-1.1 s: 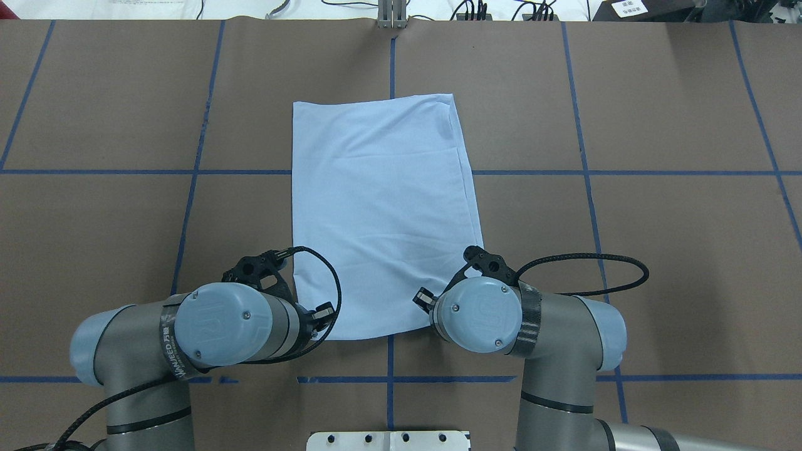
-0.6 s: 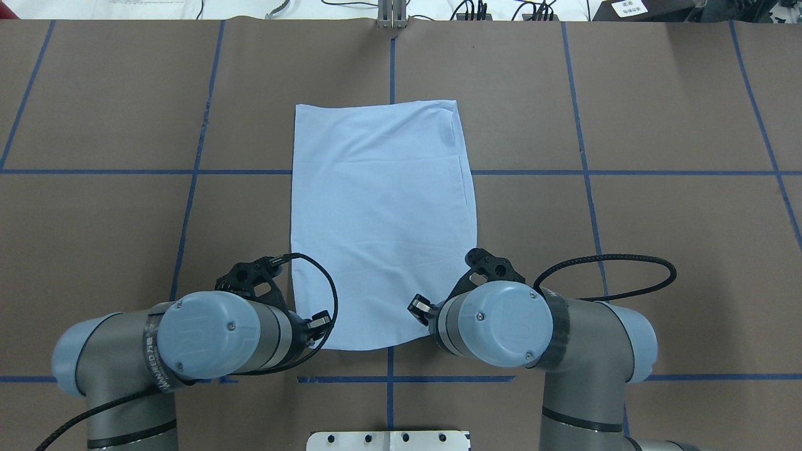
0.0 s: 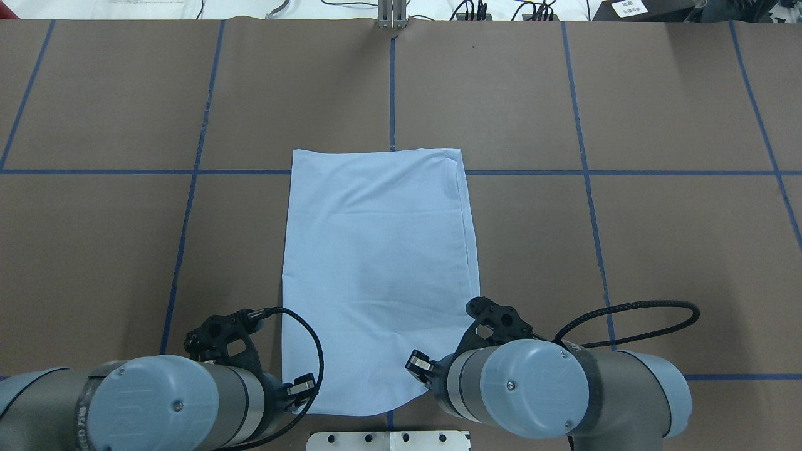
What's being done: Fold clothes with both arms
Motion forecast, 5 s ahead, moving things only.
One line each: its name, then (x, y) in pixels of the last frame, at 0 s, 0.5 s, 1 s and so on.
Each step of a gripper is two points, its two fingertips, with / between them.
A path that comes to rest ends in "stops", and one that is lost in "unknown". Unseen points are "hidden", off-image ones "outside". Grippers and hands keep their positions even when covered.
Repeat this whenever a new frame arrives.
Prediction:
light blue shirt: (380, 282) (378, 269) (378, 240) (376, 221) (376, 213) stops
robot's left gripper: (294, 400)/(296, 399) (297, 373)/(299, 372) (297, 263)/(299, 263) (301, 162)/(302, 161) (265, 121)/(294, 108) (236, 113)/(277, 97) (218, 118)/(261, 103) (218, 119)/(261, 104) (219, 119)/(262, 104) (221, 118)/(263, 103) (200, 114)/(244, 102)
robot's right gripper: (429, 381)/(430, 382) (432, 336)/(434, 337) (426, 252)/(427, 253) (409, 166)/(411, 167) (421, 124)/(439, 135) (406, 116)/(446, 135) (397, 161)/(441, 170) (401, 185)/(445, 186) (424, 178)/(467, 173) (465, 152)/(508, 143) (497, 116)/(542, 105)

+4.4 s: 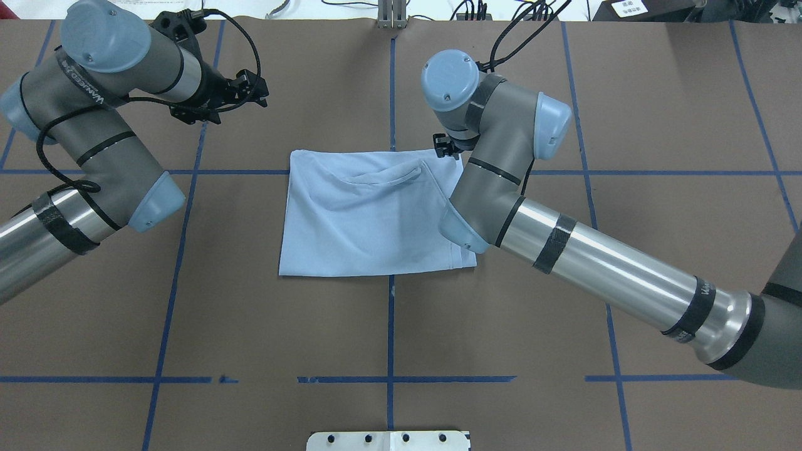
robot's left gripper: (220, 118)/(263, 103) (212, 115)/(255, 102) (83, 91)/(130, 91) outside outside outside outside outside stops
robot's right gripper: (457, 156)/(500, 147) (485, 125)/(530, 115) (605, 75)/(651, 62) outside outside outside outside outside outside stops

